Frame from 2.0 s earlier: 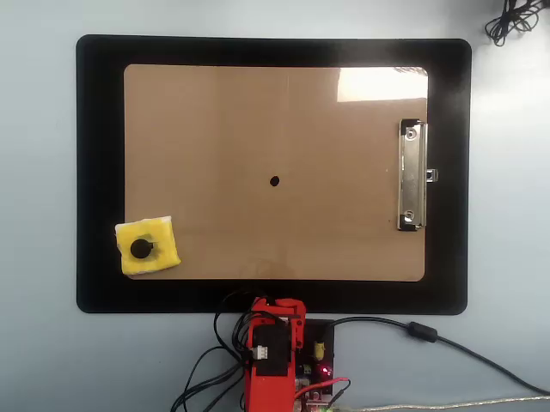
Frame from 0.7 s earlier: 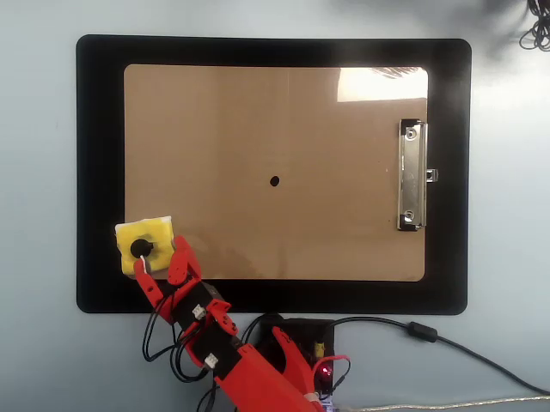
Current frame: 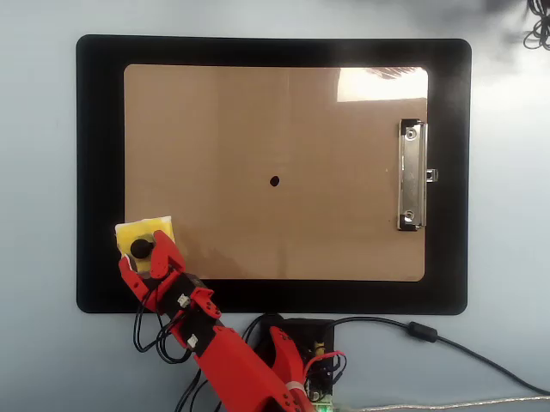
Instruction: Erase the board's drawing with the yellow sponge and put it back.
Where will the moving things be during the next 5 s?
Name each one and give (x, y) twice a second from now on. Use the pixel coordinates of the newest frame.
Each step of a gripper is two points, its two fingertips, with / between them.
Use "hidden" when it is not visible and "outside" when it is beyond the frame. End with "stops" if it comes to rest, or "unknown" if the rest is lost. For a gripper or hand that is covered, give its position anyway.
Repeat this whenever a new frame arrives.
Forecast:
yellow sponge with black knob: (147, 245) (146, 245) (152, 245) (202, 230) (265, 230) (273, 219) (280, 209) (280, 187) (279, 185) (277, 192) (274, 203)
red robot gripper: (125, 257)/(158, 232) (118, 254)/(147, 227) (135, 247)/(155, 227) (188, 226)/(213, 216) (255, 218)/(281, 220) (262, 207)/(288, 208) (268, 197)/(294, 200) (268, 176)/(294, 178) (267, 174)/(293, 176) (265, 182)/(291, 184) (262, 193)/(288, 194)

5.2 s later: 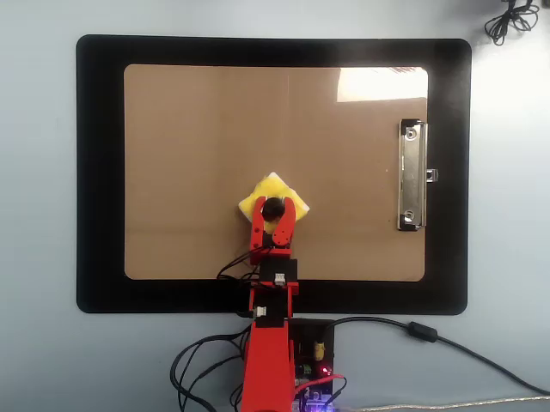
yellow sponge with black knob: (273, 207) (274, 167) (279, 175) (269, 191) (264, 202) (270, 206) (283, 204) (282, 209) (245, 225) (183, 250) (137, 264)
red robot gripper: (261, 197)/(287, 198) (261, 157)/(287, 158) (267, 165)/(292, 167) (256, 180)/(281, 180) (251, 193)/(276, 192) (258, 197)/(281, 196) (270, 195)/(294, 195) (269, 198)/(295, 199) (232, 215)/(259, 212) (169, 240)/(198, 233) (114, 263)/(140, 244)

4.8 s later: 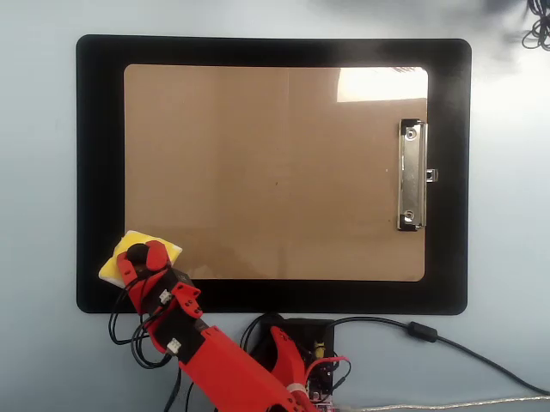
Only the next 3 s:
red robot gripper: (121, 255)/(150, 242) (111, 265)/(136, 242) (111, 259)/(136, 231) (141, 265)/(174, 240) (231, 278)/(252, 271) (262, 296)/(277, 295) (263, 305)/(278, 305)

